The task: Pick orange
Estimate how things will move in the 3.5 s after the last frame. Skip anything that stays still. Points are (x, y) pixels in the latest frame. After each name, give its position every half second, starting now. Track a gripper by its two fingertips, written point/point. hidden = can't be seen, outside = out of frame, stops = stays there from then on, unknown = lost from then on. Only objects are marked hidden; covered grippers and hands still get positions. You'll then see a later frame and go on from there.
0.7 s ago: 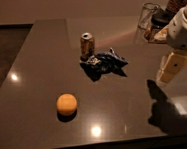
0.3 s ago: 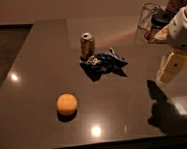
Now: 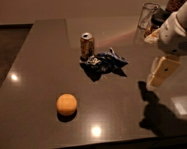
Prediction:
robot gripper: (145, 40)/(150, 89) (127, 49)/(133, 98) (107, 59)/(115, 109) (87, 69)/(96, 120) (72, 76)/(83, 127) (63, 83)/(74, 129) (61, 91)/(68, 124) (59, 96)/(65, 120)

